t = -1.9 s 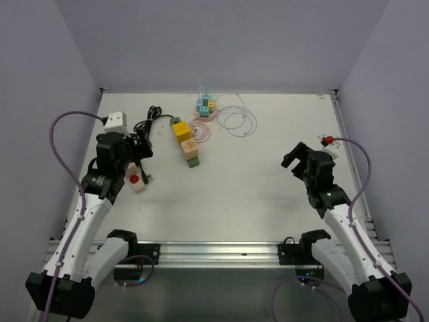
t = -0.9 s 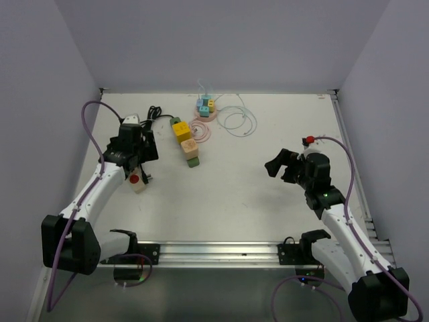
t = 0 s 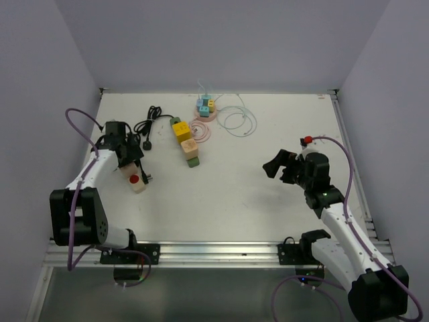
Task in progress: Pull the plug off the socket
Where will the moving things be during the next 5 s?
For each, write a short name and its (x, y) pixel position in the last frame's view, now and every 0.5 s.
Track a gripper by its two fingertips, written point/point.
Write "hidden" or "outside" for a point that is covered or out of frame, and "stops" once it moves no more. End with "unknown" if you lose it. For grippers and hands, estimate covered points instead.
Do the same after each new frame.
beige power strip with red sockets: (127, 166) (130, 168) (156, 180) (167, 181) (168, 180) (169, 180) (169, 180) (170, 180) (193, 193) (205, 200) (205, 200)
pink cube plug: (129, 168) (131, 171) (157, 182) (167, 184) (169, 180) (170, 178) (170, 178) (171, 179) (198, 192) (211, 198) (212, 198)
dark green cube plug: hidden hidden (147, 165) (154, 167) (155, 165) (155, 164) (155, 164) (155, 166) (177, 178) (188, 185) (189, 186)
robot's left gripper: (117, 167)/(137, 157) (123, 170)/(135, 162) (151, 185)/(161, 175) (154, 191)/(172, 178) (143, 153)/(166, 146) (132, 152)/(154, 145) (133, 148)/(155, 144) (133, 149)/(156, 145) (154, 152)/(176, 152) (174, 176)/(193, 181) (179, 179)/(198, 186)
robot's right gripper: (264, 165)/(283, 169) (264, 166)/(283, 169) (262, 167)/(281, 171) (261, 168)/(279, 171) (238, 178)/(254, 172) (190, 183)/(204, 165) (169, 184)/(181, 165) (168, 186)/(175, 175) (194, 200)/(201, 187) (207, 203)/(213, 190) (208, 203)/(214, 190)

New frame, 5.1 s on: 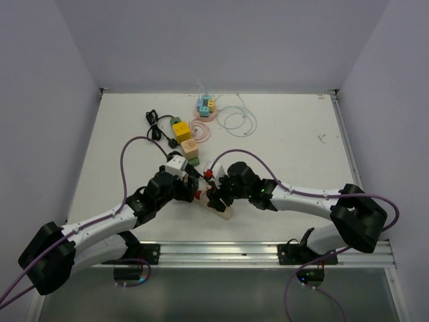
beige power strip with red sockets: (205, 200) (208, 200) (209, 205) (213, 204) (216, 201) (216, 201) (219, 200) (218, 200) (222, 199) stops
pink cube plug: (212, 198) (215, 192) (215, 195) (219, 198) (220, 192) (220, 192) (222, 190) (222, 198) (226, 195) stops
dark green cube plug: (189, 186) (192, 186) (192, 193) (195, 192) (198, 188) (198, 188) (200, 186) (200, 188) (206, 187) stops
robot's left gripper: (179, 180)/(197, 187) (186, 180)/(200, 185) (186, 184)/(200, 188) (188, 186)/(202, 189) (191, 184)/(204, 186) (193, 184)/(206, 187) (194, 182)/(207, 185) (196, 182)/(210, 186) (201, 181)/(214, 185) stops
robot's right gripper: (208, 203)/(214, 190) (211, 199)/(218, 188) (213, 199)/(219, 189) (214, 207)/(220, 193) (219, 196)/(226, 185) (217, 207)/(224, 193) (221, 194)/(229, 183) (218, 206)/(226, 192) (225, 200)/(234, 188) stops

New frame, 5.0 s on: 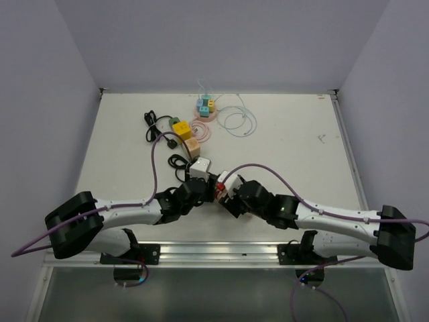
beige power strip with red sockets: (224, 198) (227, 201) (223, 197) (216, 202) (212, 207) (211, 208) (210, 208) (210, 208) (209, 204) (207, 201) (206, 199)
pink cube plug: (226, 195) (227, 193) (227, 187) (270, 157) (286, 128) (282, 123) (288, 124) stops
dark green cube plug: (208, 186) (208, 187) (205, 188) (197, 192) (192, 196) (192, 197) (192, 197) (192, 196) (190, 194) (189, 191) (188, 190)
robot's left gripper: (202, 182)/(216, 186) (202, 182)/(215, 186) (199, 182)/(213, 186) (191, 187)/(205, 192) (187, 192)/(200, 196) (187, 193)/(200, 197) (188, 192)/(201, 197) (188, 192)/(201, 197) (185, 189)/(198, 193) (181, 187)/(195, 191) (180, 186)/(193, 189)
robot's right gripper: (225, 202)/(234, 189) (223, 200)/(231, 188) (224, 195)/(234, 182) (275, 150)/(287, 154) (287, 123)/(294, 131) (283, 119)/(289, 127) (290, 122)/(297, 133) (291, 110)/(301, 124) (243, 169)/(255, 171) (230, 202)/(240, 200) (221, 208)/(229, 207)

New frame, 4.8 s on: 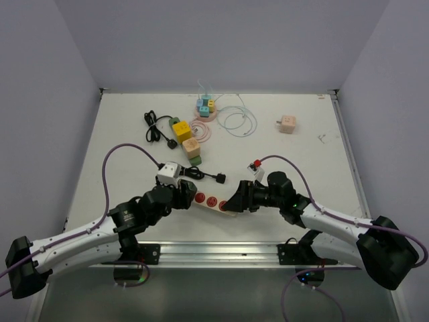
beige power strip with red sockets: (206, 200) (206, 199) (205, 197) (205, 196) (206, 195) (209, 193) (209, 191) (208, 191) (209, 191) (212, 192) (210, 195)
dark green cube plug: (188, 191) (187, 189) (187, 188) (186, 188) (185, 188) (188, 186) (189, 184) (187, 184) (188, 184) (185, 180) (177, 172)
robot's left gripper: (180, 187)/(194, 190) (179, 187)/(193, 191) (180, 184)/(194, 188) (175, 184)/(188, 187) (176, 184)/(188, 186) (179, 185)/(191, 187) (183, 182)/(197, 185) (176, 181)/(188, 183) (180, 180)/(192, 183) (181, 179)/(195, 183) (167, 172)/(181, 173)
robot's right gripper: (222, 207)/(232, 206) (220, 205)/(224, 205) (220, 204)/(224, 205) (219, 201)/(223, 202) (224, 196)/(227, 197) (226, 197)/(229, 198) (227, 196)/(231, 197) (225, 194)/(228, 195) (227, 193)/(230, 195) (228, 193)/(231, 195) (231, 198)/(234, 199)

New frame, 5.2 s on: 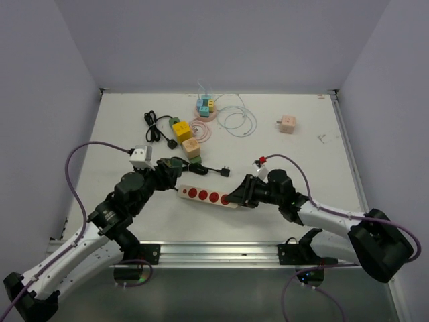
beige power strip with red sockets: (208, 197) (152, 177) (138, 181) stops
dark green cube plug: (172, 168) (155, 154) (147, 160) (174, 154) (236, 141) (271, 133) (269, 136) (263, 134) stops
robot's left gripper: (164, 166)/(178, 167) (145, 154)/(160, 152) (138, 159)/(153, 157) (166, 154)/(181, 154) (232, 140)/(244, 141) (267, 133)/(278, 132) (262, 135)/(278, 132) (252, 132)/(268, 129) (241, 90)/(263, 94) (162, 117)/(189, 120) (139, 143)/(164, 144)
robot's right gripper: (225, 199)/(229, 200) (167, 182)/(172, 184) (155, 180)/(167, 188) (194, 170)/(212, 172) (269, 166)/(291, 172) (284, 163)/(305, 172) (279, 162)/(299, 170) (277, 162)/(297, 170) (267, 159)/(285, 162) (210, 153)/(230, 145) (181, 147)/(200, 138)

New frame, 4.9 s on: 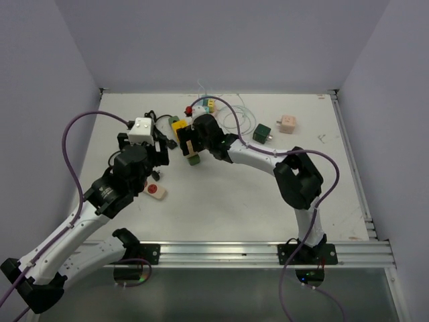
green power strip: (184, 140) (184, 140) (203, 165) (218, 182) (219, 183) (219, 184) (219, 184) (211, 186) (205, 187) stops
yellow cube plug: (181, 129) (181, 129) (201, 154) (215, 172) (216, 173) (216, 174) (216, 174) (207, 176) (202, 176) stops
peach cube plug: (190, 146) (190, 146) (213, 169) (230, 187) (231, 188) (231, 190) (231, 190) (223, 190) (219, 190) (222, 185) (219, 188)
robot's left gripper: (141, 142)/(165, 143) (129, 144)/(157, 143) (140, 147)/(167, 146) (185, 169)/(206, 177) (203, 167)/(221, 179) (212, 170)/(226, 181) (211, 171)/(222, 179) (196, 172)/(209, 178) stops
robot's right gripper: (181, 146)/(201, 137) (184, 151)/(198, 143) (210, 179)/(221, 170) (226, 196)/(236, 186) (227, 197)/(237, 187) (227, 198)/(237, 188) (226, 198)/(236, 187) (218, 192)/(226, 183) (216, 200)/(224, 187) (219, 191)/(227, 181) (216, 197)/(224, 185)

